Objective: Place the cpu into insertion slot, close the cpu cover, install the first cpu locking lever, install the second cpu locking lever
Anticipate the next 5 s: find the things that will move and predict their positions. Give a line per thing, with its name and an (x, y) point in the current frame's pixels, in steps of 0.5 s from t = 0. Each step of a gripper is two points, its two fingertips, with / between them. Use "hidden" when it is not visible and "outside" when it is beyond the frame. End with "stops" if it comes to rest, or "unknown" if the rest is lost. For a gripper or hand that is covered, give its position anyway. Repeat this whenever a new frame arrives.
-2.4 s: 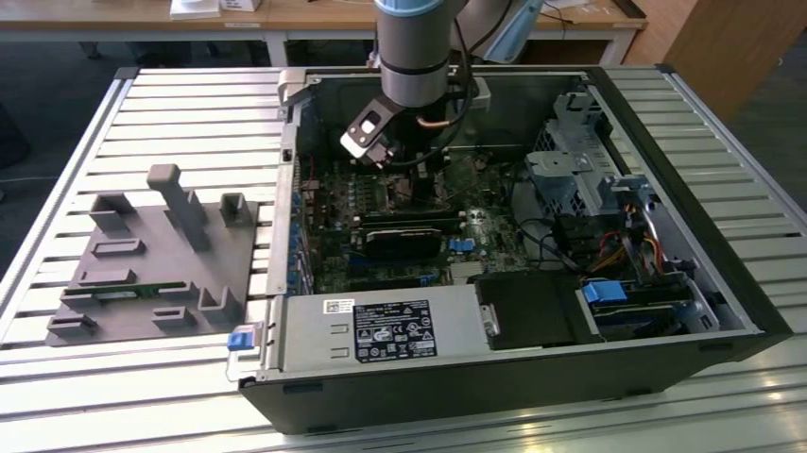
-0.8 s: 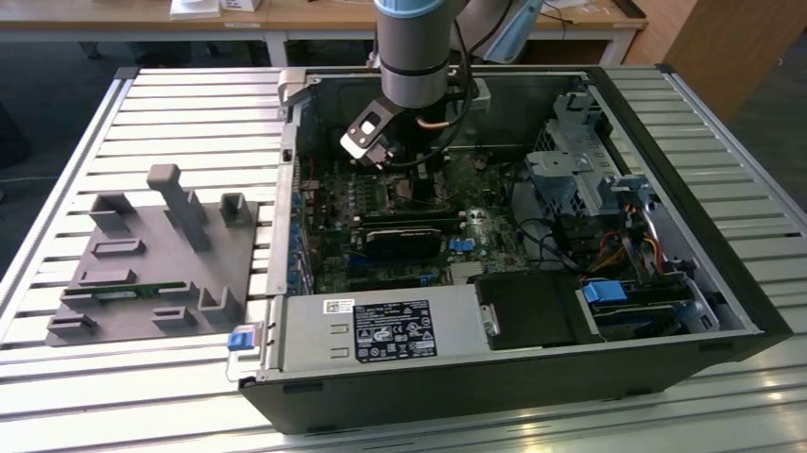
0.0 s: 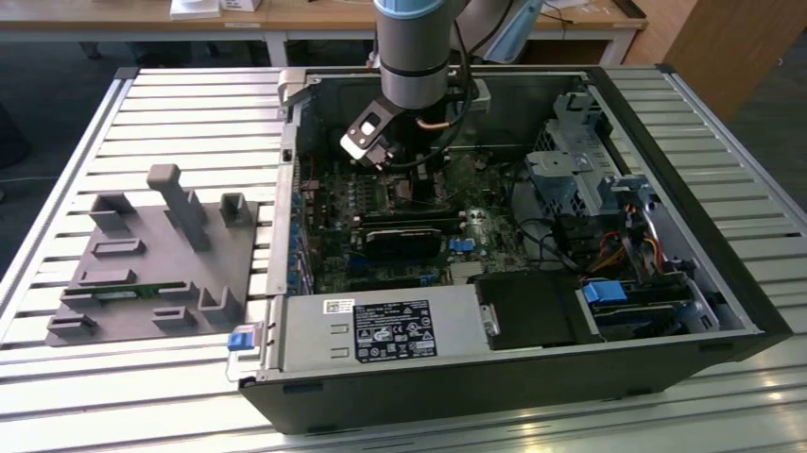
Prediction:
gripper: (416, 211)/(412, 188) (416, 211)/(412, 189) (416, 211)/(412, 188) (417, 212)/(412, 186) (417, 211)/(412, 185) (417, 206)/(412, 181) (416, 202)/(412, 185) (415, 197)/(413, 190) stops

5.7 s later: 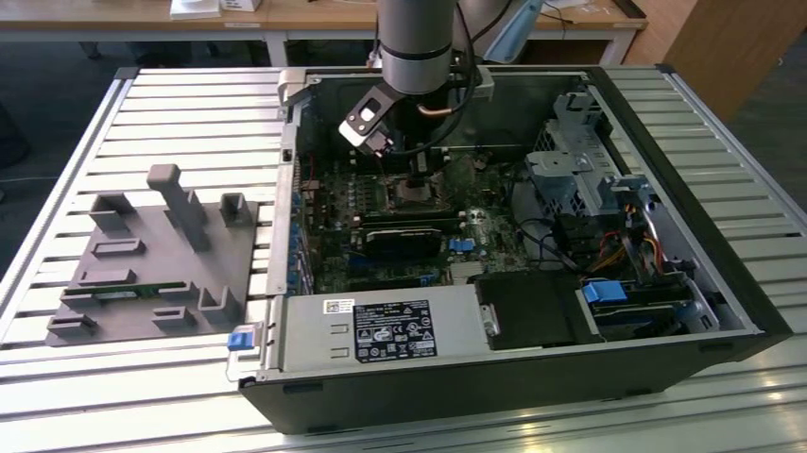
gripper: (414, 192)/(414, 192) (414, 192)/(414, 191) (414, 191)/(414, 190) (414, 189)/(414, 189) (415, 188)/(415, 187) (415, 185)/(415, 185) (415, 185)/(415, 185) (415, 186)/(415, 186) (420, 186)/(420, 186) (421, 183)/(421, 183) (422, 175)/(421, 175)

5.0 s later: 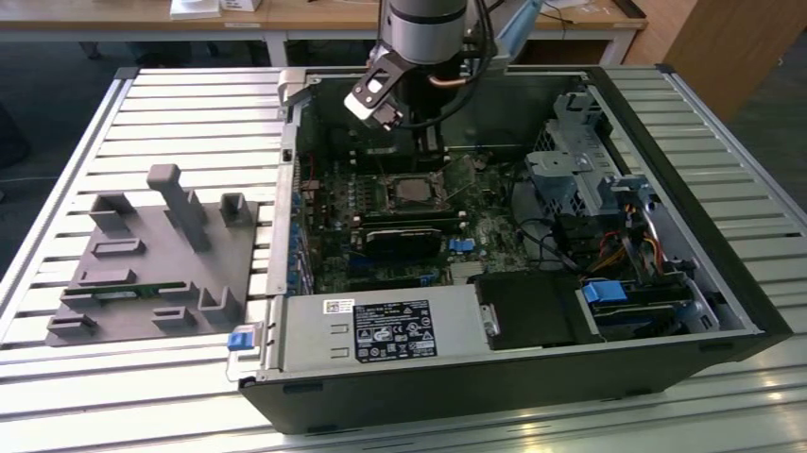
gripper: (422, 175)/(421, 175) (422, 170)/(422, 169) (435, 169)/(434, 169) (441, 169)/(441, 169) (444, 169)/(444, 169) (447, 169)/(447, 169) (449, 170)/(449, 170) (453, 171)/(453, 171) (459, 171)/(459, 170) stops

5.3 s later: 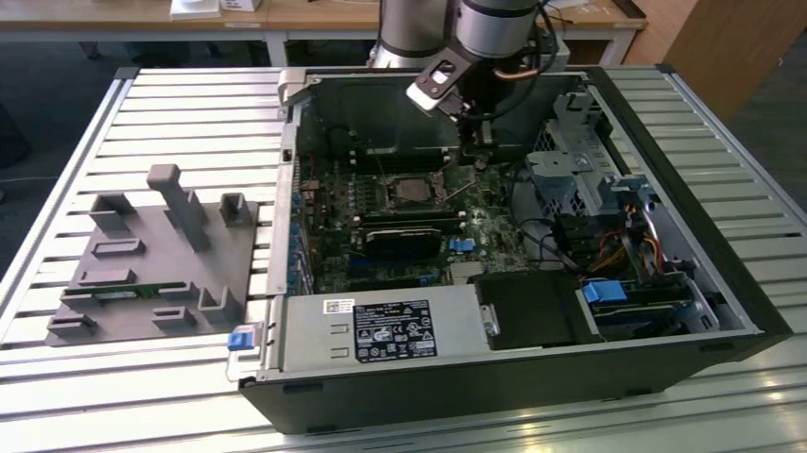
gripper: (463, 170)/(463, 170) (465, 170)/(465, 170) (467, 170)/(467, 170) (470, 170)/(470, 170) (473, 170)/(473, 170) (478, 169)/(478, 169) stops

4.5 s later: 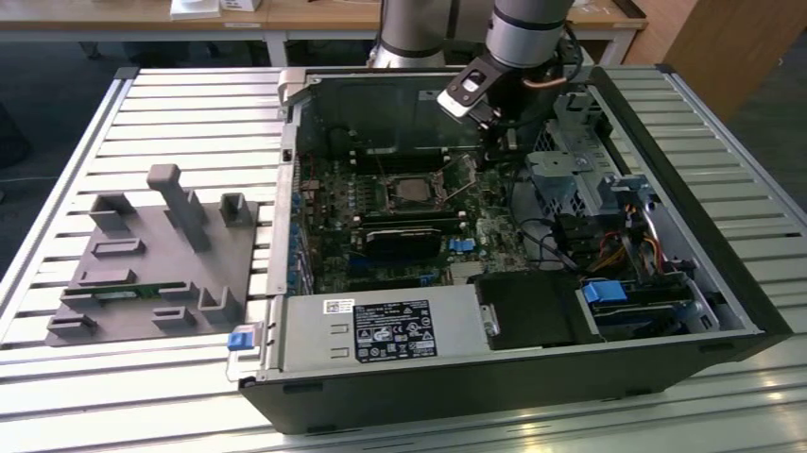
gripper: (483, 174)/(483, 174) (480, 174)/(480, 174) (477, 174)/(476, 174) (475, 175)/(475, 174) (474, 175)/(474, 174) (471, 175)/(471, 174) (469, 175)/(469, 175) (467, 175)/(467, 175) (465, 175)/(465, 175) stops

